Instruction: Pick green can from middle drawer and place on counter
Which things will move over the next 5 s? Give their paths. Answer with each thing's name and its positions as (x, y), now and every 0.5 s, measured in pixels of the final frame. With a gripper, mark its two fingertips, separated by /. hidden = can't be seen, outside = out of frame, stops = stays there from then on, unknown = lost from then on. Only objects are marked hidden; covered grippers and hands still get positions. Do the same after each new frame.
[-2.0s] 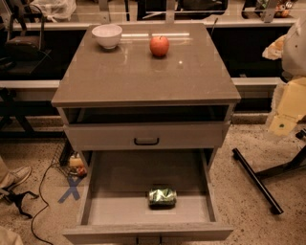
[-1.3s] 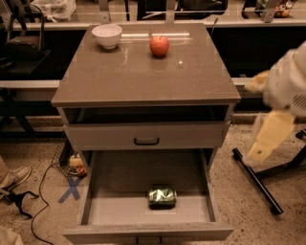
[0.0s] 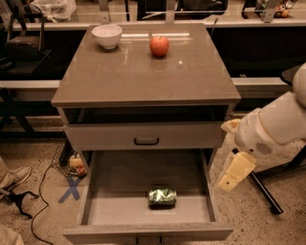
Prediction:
robot gripper: (220, 189)/(221, 126) (203, 204)/(208, 149) (197, 207)/(202, 154) (191, 211)/(194, 161) (178, 212)/(180, 164) (165, 211)/(168, 166) (156, 210)/(159, 165) (158, 212)/(161, 168) (161, 210)/(163, 173) (163, 207)/(165, 177) (165, 204)/(168, 182)

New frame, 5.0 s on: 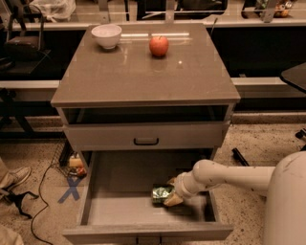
green can: (166, 195) (178, 188) (191, 181) (203, 173) (208, 170) (235, 146) (260, 120) (257, 113) (248, 91) (234, 73) (214, 65)
robot gripper: (165, 204)/(168, 182) (180, 198)/(180, 177) (194, 192)/(193, 171) (205, 185)/(204, 163) (211, 182)/(209, 159) (239, 160)/(237, 134) (262, 136)/(261, 108) (260, 129)/(258, 101) (252, 107)/(249, 78) (238, 88)/(236, 59) (217, 78)/(216, 51)

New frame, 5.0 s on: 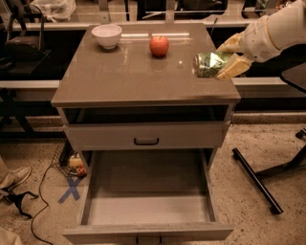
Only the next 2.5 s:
green can: (214, 65) (193, 65) (176, 68) (170, 69) (168, 67) (167, 70)
robot gripper: (217, 78)/(216, 51) (196, 78)/(196, 53) (178, 80)/(179, 57) (172, 80)/(174, 58) (170, 78)/(173, 57) (175, 85)/(179, 48)

